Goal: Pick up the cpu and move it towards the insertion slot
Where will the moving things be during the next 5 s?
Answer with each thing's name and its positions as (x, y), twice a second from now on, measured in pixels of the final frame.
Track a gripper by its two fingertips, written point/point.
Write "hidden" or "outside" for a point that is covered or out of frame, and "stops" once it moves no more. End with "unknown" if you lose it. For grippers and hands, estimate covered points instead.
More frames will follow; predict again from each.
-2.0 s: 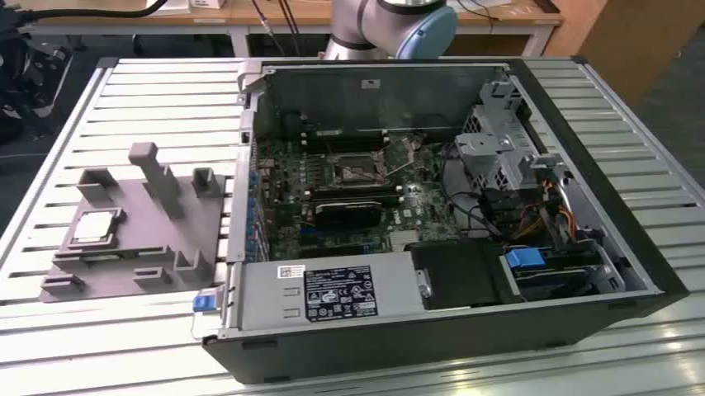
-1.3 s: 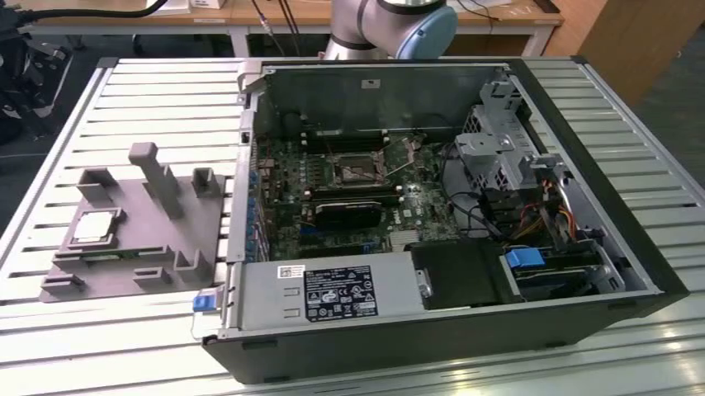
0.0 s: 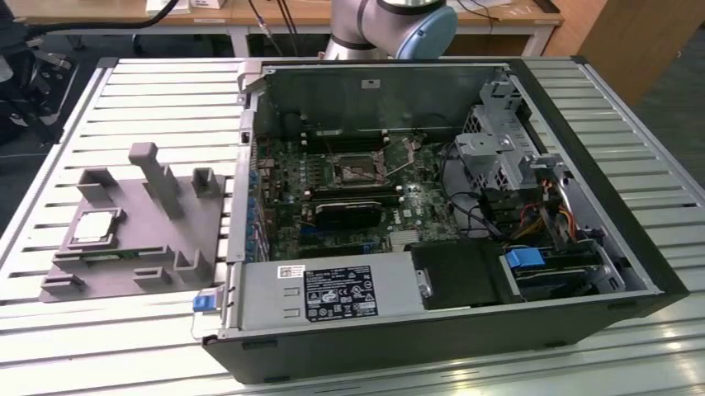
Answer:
gripper: (55, 137)/(55, 137) (60, 143)/(60, 143) (63, 149)/(63, 149) (67, 154)/(67, 154) (70, 160)/(70, 160) (73, 165)/(73, 165) (76, 170)/(76, 170) (79, 175)/(78, 175) (80, 179)/(80, 179) (81, 183)/(81, 183) (81, 187)/(81, 187)

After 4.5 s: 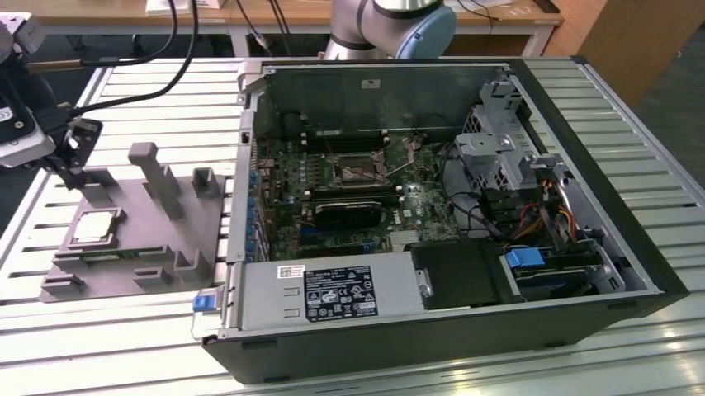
gripper: (81, 183)/(81, 183) (81, 187)/(81, 187) (81, 192)/(81, 192) (81, 197)/(81, 197) (80, 201)/(80, 201) (81, 205)/(81, 205) (84, 209)/(84, 209) (87, 213)/(86, 213) (89, 217)/(89, 217) (90, 221)/(90, 221) (90, 223)/(90, 223)

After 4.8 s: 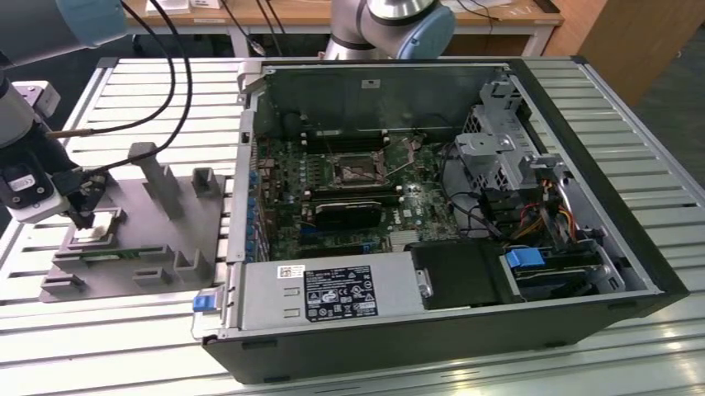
gripper: (90, 223)/(90, 223) (90, 223)/(90, 223) (94, 223)/(86, 224) (101, 223)/(79, 224) (107, 221)/(72, 224) (108, 222)/(71, 224) (109, 223)/(72, 225) stops

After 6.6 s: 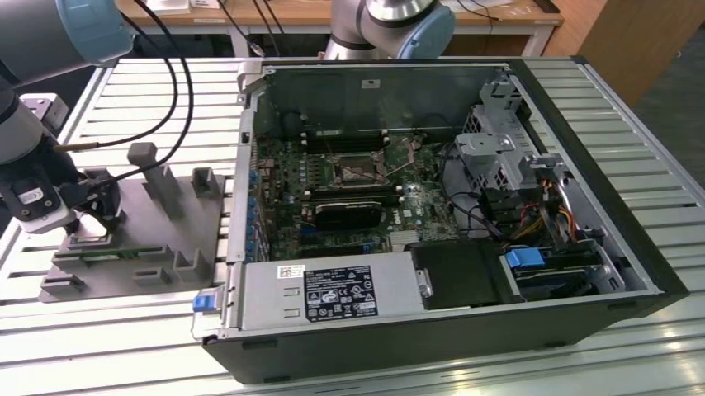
silver square CPU: (95, 225) (92, 224) (88, 221) (82, 217) (75, 210) (69, 205) (62, 197) (55, 190) (48, 182) (41, 175) (33, 167)
gripper: (112, 227)/(80, 228) (111, 226)/(79, 228) (108, 222)/(75, 224) (103, 216)/(69, 218) (97, 210)/(63, 212) (92, 204)/(57, 206) (86, 197)/(50, 199) (80, 190)/(43, 192) (74, 182)/(36, 184) (67, 174)/(28, 176) (61, 167)/(21, 169)

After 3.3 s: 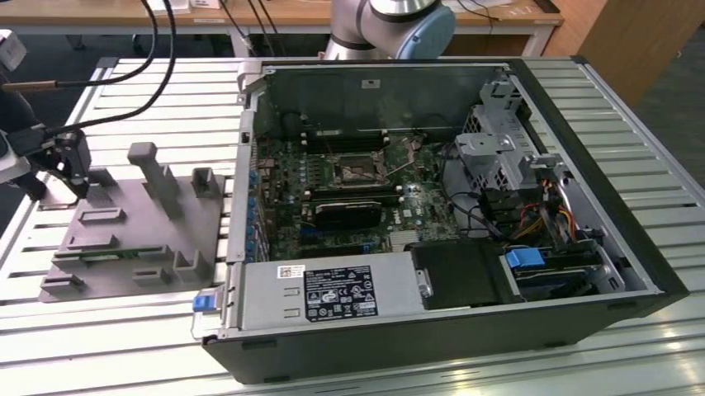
silver square CPU: (58, 192) (51, 185) (44, 178) (37, 171) (29, 163) (22, 155) (15, 148) (8, 140) (4, 135) (7, 132) (19, 132)
gripper: (83, 193)/(46, 195) (76, 185)/(39, 187) (70, 177)/(31, 179) (63, 170)/(23, 171) (57, 162)/(16, 164) (50, 154)/(9, 156) (45, 148)/(2, 149) (38, 140)/outside (31, 132)/outside (31, 131)/outside (37, 131)/outside

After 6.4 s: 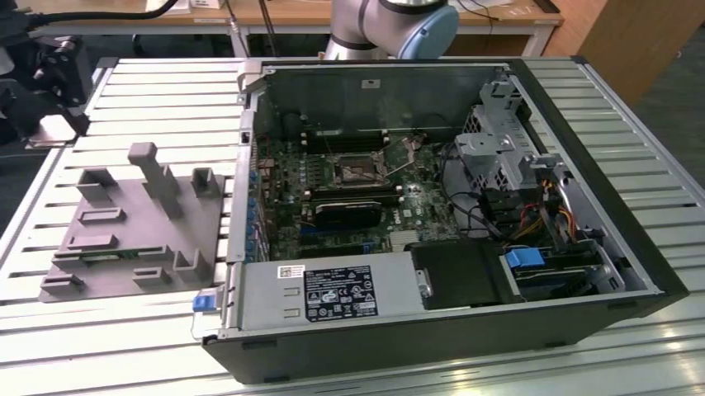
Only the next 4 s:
silver square CPU: (52, 131) (71, 130) (91, 129) (113, 127) (135, 127) (155, 126) (175, 126) (195, 125) (215, 125)
gripper: (83, 129)/(39, 131) (100, 129)/(57, 130) (119, 128)/(76, 129) (140, 127)/(98, 129) (161, 127)/(119, 128) (181, 126)/(140, 127) (200, 125)/(159, 126) (218, 125)/(178, 126) (238, 124)/(198, 125)

